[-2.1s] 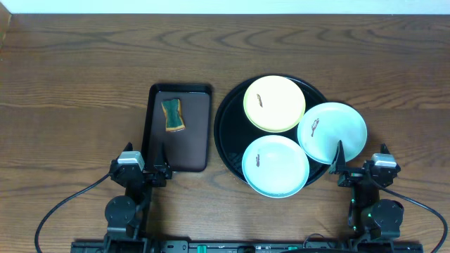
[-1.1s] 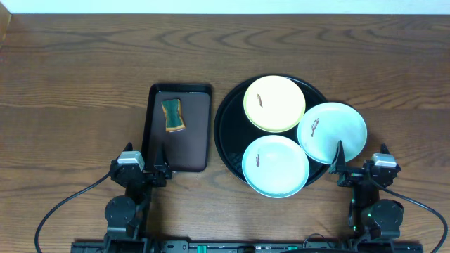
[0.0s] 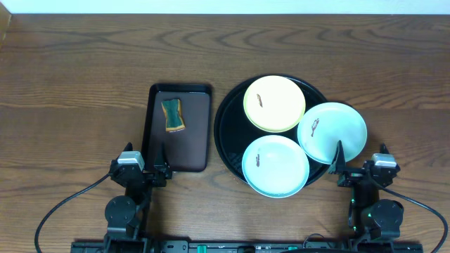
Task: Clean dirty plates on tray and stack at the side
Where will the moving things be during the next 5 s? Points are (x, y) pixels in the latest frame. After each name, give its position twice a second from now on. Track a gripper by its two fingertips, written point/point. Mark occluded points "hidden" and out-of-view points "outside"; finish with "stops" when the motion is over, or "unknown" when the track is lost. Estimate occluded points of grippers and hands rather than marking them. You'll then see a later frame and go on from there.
robot's left gripper: (131, 145)/(160, 143) (133, 145)/(162, 143) (115, 145)/(150, 140) (133, 108)/(155, 104) (145, 112)/(165, 109) (146, 112)/(164, 108) (147, 111)/(164, 109) (147, 110)/(166, 107) (155, 114)/(173, 110) (161, 117)/(178, 112) (164, 119)/(181, 115)
robot's right gripper: (340, 142)/(380, 145) (335, 141)/(376, 137) (331, 108)/(371, 110) (313, 84)/(336, 87) (299, 91)/(312, 89) (302, 98)/(307, 97) stops

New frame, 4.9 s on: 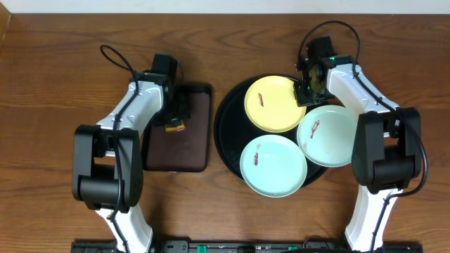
green and yellow sponge: (173, 115) (173, 115) (173, 115) (173, 116) (173, 117) (174, 119) (174, 121) (174, 122) (174, 122) (173, 111) (162, 89)
robot's left gripper: (166, 120)/(183, 116) (165, 116)/(178, 113) (162, 107)/(183, 102) (163, 114)/(180, 110) (160, 125)/(180, 121) (170, 128)/(171, 127) (166, 117)/(180, 114) (163, 123)/(178, 120) (167, 123)/(177, 120) (170, 109)/(171, 109) (166, 94)/(168, 93)

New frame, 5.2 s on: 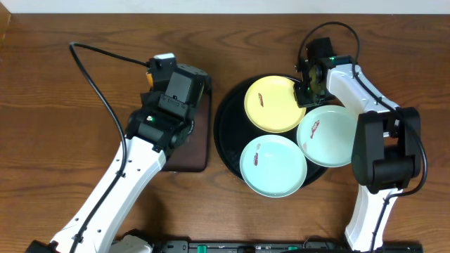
green and yellow sponge: (156, 79) (154, 77) (157, 80) (159, 96) (159, 102) (189, 92) (238, 79) (247, 89) (257, 98) (256, 102) (258, 108)
light blue plate: (274, 166) (274, 166) (274, 166) (274, 166) (274, 166) (274, 166) (274, 166) (274, 166) (274, 166) (276, 166) (282, 169)
robot's left gripper: (160, 89)/(161, 89) (157, 86)/(159, 85) (162, 92)/(163, 92) (158, 98)/(159, 98) (148, 94)/(150, 93) (183, 79)/(185, 79) (238, 73)/(240, 73) (252, 86)/(253, 87) (257, 91)/(258, 92) (256, 97)/(257, 97) (258, 105)/(259, 105)

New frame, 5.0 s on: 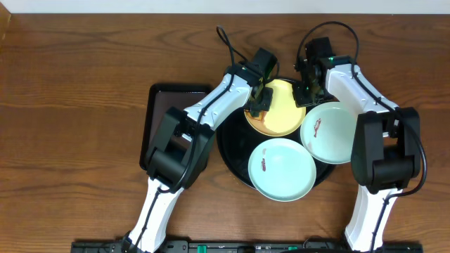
green and yellow sponge: (258, 108) (259, 109) (266, 109) (244, 82) (165, 106) (147, 107) (139, 119) (141, 126) stops
yellow plate: (275, 108) (275, 108) (275, 108) (275, 108) (274, 108) (277, 102) (272, 93) (264, 88) (258, 86) (257, 86) (294, 89)
robot's left gripper: (258, 105)/(259, 105) (260, 107)/(261, 107) (276, 111)/(277, 111) (242, 80)/(243, 80) (162, 101)/(164, 101) (148, 97)/(149, 97) (132, 108)/(134, 107) (138, 119)/(140, 118) stops
robot's right gripper: (304, 100)/(304, 100) (304, 100)/(304, 100) (304, 100)/(304, 100) (303, 100)/(304, 100) (302, 100)/(302, 100) (305, 91)/(305, 91) (300, 82)/(300, 82) (290, 75)/(290, 75) (270, 80)/(270, 80) (275, 78)/(275, 78) (273, 82)/(273, 82)

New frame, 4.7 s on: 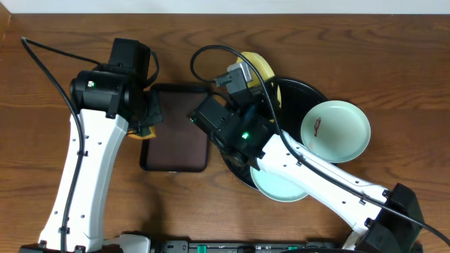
yellow plate: (257, 86) (319, 91) (380, 96) (423, 107) (410, 118) (400, 125) stops
robot's right gripper: (275, 79)/(275, 79) (285, 80)/(285, 80) (406, 80)/(406, 80) outside (429, 133)/(436, 142) (360, 111)/(373, 116) (310, 158)/(321, 158) (313, 168)/(321, 168) (314, 168)/(318, 168) (314, 169)/(317, 169) (311, 170)/(311, 170)

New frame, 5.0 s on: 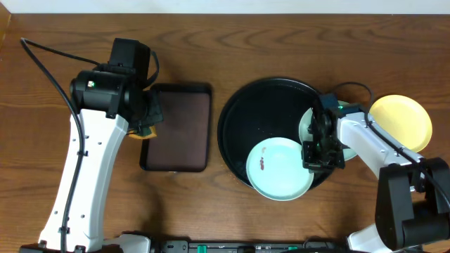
green and yellow sponge: (142, 126) (144, 124) (165, 108) (222, 84) (233, 97) (244, 110) (248, 117) (248, 119) (252, 117) (259, 112) (198, 108)
light blue plate: (280, 169) (272, 135) (273, 114) (272, 117) (270, 121) (269, 125) (268, 126) stops
pale green plate: (333, 131) (332, 131) (332, 131) (331, 131) (329, 126) (327, 122) (326, 120) (326, 120) (326, 119) stops
robot's left gripper: (138, 118)/(141, 117) (140, 117)/(143, 116) (160, 100)/(162, 99) (233, 74)/(234, 74) (250, 94)/(251, 94) (247, 107)/(248, 107) (246, 111)/(247, 111) (247, 116)/(249, 117) (256, 125)/(257, 125) (271, 130)/(272, 130) (193, 100)/(195, 100)
robot's right gripper: (311, 170)/(311, 170) (303, 132)/(303, 132) (305, 111)/(305, 111) (302, 115)/(302, 115) (299, 122)/(299, 122) stops

